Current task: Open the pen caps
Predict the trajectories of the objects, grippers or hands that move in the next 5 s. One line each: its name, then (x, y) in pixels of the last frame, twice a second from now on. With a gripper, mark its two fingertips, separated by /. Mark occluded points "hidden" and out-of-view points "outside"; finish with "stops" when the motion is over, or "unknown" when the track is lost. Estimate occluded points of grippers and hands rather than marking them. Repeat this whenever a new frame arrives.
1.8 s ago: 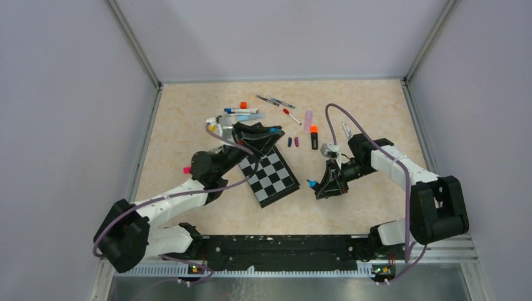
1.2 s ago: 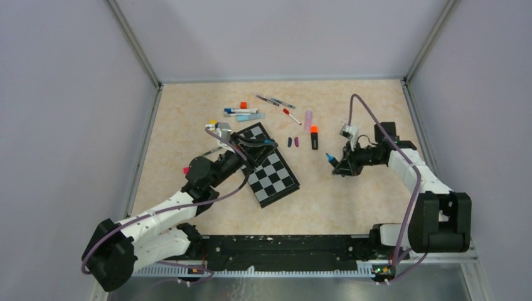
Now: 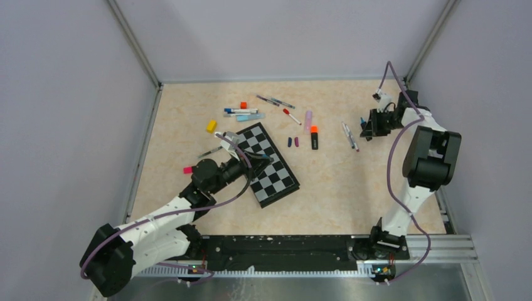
black highlighter with blue tip: (365, 128) (362, 133) (358, 140) stops
blue cap: (268, 157) (268, 160) (269, 160) (269, 160) hidden hidden hidden hidden hidden (302, 146) (302, 146)
robot's left gripper: (271, 157)/(273, 158) (272, 158)/(273, 159) (272, 159)/(274, 159) (272, 159)/(273, 160) (274, 155)/(275, 156) (287, 142)/(289, 143) (303, 142)/(306, 142) (301, 148)/(303, 148) (301, 145)/(303, 145) (299, 145)/(304, 145) (296, 142)/(303, 143)
robot's right gripper: (362, 135)/(363, 135) (359, 140)/(361, 140) (357, 140)/(361, 140) (358, 136)/(366, 136) (358, 142)/(365, 140) (353, 151)/(361, 149) stops

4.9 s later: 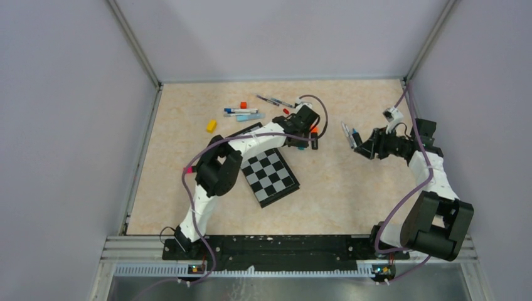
black highlighter with orange tip: (314, 140) (314, 140) (314, 140) (314, 140) (314, 140) (315, 140) (317, 140) (321, 141) (324, 148) (321, 161) (320, 163)
orange cap: (314, 129) (314, 129) (314, 129) (314, 129) hidden hidden hidden (316, 131) (316, 139) (311, 152) hidden
robot's left gripper: (297, 143)/(303, 144) (277, 147)/(291, 151) (250, 153)/(270, 157) (243, 157)/(263, 159) (243, 157)/(263, 158) (243, 156)/(264, 156) (243, 155)/(263, 156) (244, 155)/(264, 155) (263, 152)/(279, 155) (291, 149)/(302, 148) (312, 150)/(319, 147)
robot's right gripper: (355, 149)/(363, 146) (353, 151)/(360, 147) (336, 151)/(341, 143) (320, 139)/(329, 133) (310, 133)/(323, 131) (311, 136)/(320, 135) (312, 137)/(321, 136) (317, 138)/(322, 137) (319, 141)/(323, 139) (315, 160)/(317, 156) (314, 161)/(316, 157)

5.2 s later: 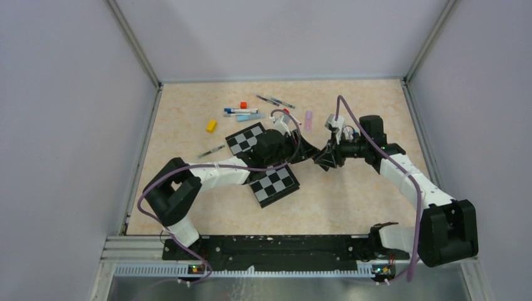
black highlighter with orange tip: (320, 163) (318, 163) (316, 162) (318, 164) (316, 165) (314, 171) (315, 175) (314, 174) (313, 170) (320, 160) (345, 147)
orange cap: hidden hidden (307, 152) (309, 156) (307, 157) (305, 162) (307, 168) (306, 165) (302, 154) (288, 124) (271, 105)
robot's left gripper: (314, 153)/(320, 151) (315, 153)/(317, 152) (315, 156)/(316, 157) (317, 161)/(318, 162) (314, 161)/(314, 163) (308, 159)/(310, 165) (305, 153)/(308, 161) (310, 161)/(311, 162) (306, 153)/(307, 154) (275, 100)/(276, 101) (283, 117)/(283, 118)
robot's right gripper: (315, 160)/(316, 156) (313, 166)/(318, 152) (310, 176)/(312, 160) (306, 180)/(305, 168) (306, 178)/(305, 171) (306, 178)/(306, 177) (306, 179)/(306, 178) (306, 178)/(305, 177) (304, 172)/(304, 171) (308, 174)/(308, 173) (342, 146)/(343, 145)

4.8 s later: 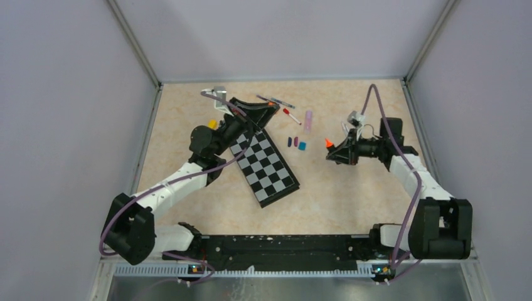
black highlighter with orange tip: (334, 151) (367, 138) (371, 138) (371, 138) (371, 139) (371, 140) (373, 137) (372, 136) (369, 137) stops
orange cap: (271, 105) hidden hidden (313, 149) stops
robot's left gripper: (278, 104)/(278, 105) (300, 139)/(301, 139) (310, 146)/(311, 146) (315, 148)/(316, 149) (313, 148)/(317, 149) (307, 139)/(314, 141) (274, 131)/(294, 139) (259, 155)/(276, 161) stops
robot's right gripper: (327, 156)/(327, 155) (361, 142)/(362, 142) (365, 142)/(367, 142) (365, 143)/(366, 143) (365, 144)/(366, 143) (366, 145)/(367, 145) (369, 141)/(370, 140) (368, 138)/(370, 138) (366, 139)/(370, 140) (367, 133)/(371, 133) (335, 132)/(340, 129)

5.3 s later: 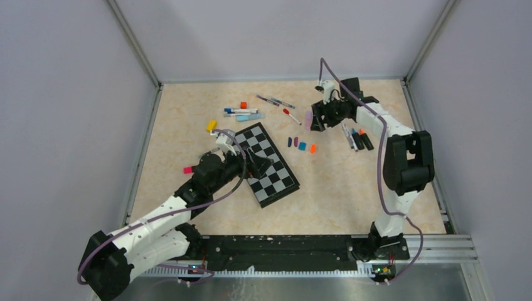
lilac highlighter: (308, 122) (308, 122) (308, 122) (313, 121) (323, 119) (326, 130) (326, 144) (325, 156) (319, 162) (314, 168) (312, 171)
lilac cap: (309, 114) hidden hidden hidden (322, 111) (320, 122) (319, 136) (317, 150) (312, 154) (308, 159) (306, 161)
robot's left gripper: (257, 159)/(273, 160) (256, 160)/(272, 160) (255, 159)/(271, 160) (255, 159)/(271, 160) (264, 158)/(278, 159) (287, 150)/(299, 149) (306, 147)/(319, 143) (309, 144)/(318, 140) (315, 143)/(318, 143) (308, 150)/(310, 152) (313, 162)/(314, 165)
robot's right gripper: (311, 128)/(322, 122) (306, 123)/(316, 121) (304, 125)/(313, 124) (309, 125)/(312, 124) (320, 124)/(324, 123) (324, 139)/(326, 137) (320, 153)/(321, 150) (320, 154)/(321, 151) (318, 157)/(319, 153) (315, 174)/(315, 159) (310, 184)/(306, 172)

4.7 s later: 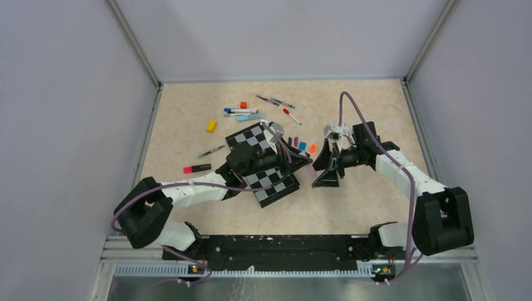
lilac highlighter: (311, 170) (313, 171) (311, 175) (340, 156) (361, 145) (371, 143) (376, 144) (377, 145) (376, 143) (374, 140) (373, 139)
lilac cap: (306, 161) (306, 161) (284, 121) (281, 122) (295, 135) (316, 148) (325, 154) stops
robot's left gripper: (311, 156)/(312, 159) (314, 164)/(315, 166) (300, 138)/(301, 141) (280, 111)/(281, 113) (318, 149)/(321, 150) (327, 154)/(330, 155) (322, 148)/(330, 152) (311, 137)/(322, 144) (270, 142)/(289, 153) (263, 154)/(281, 164) (261, 152)/(279, 160)
robot's right gripper: (311, 184)/(308, 171) (307, 182)/(305, 176) (305, 180)/(305, 178) (319, 167)/(319, 166) (364, 146)/(365, 145) (370, 146)/(371, 145) (369, 147)/(370, 146) (375, 146)/(376, 146) (379, 135)/(380, 135) (374, 140)/(377, 141) (374, 138)/(377, 138)

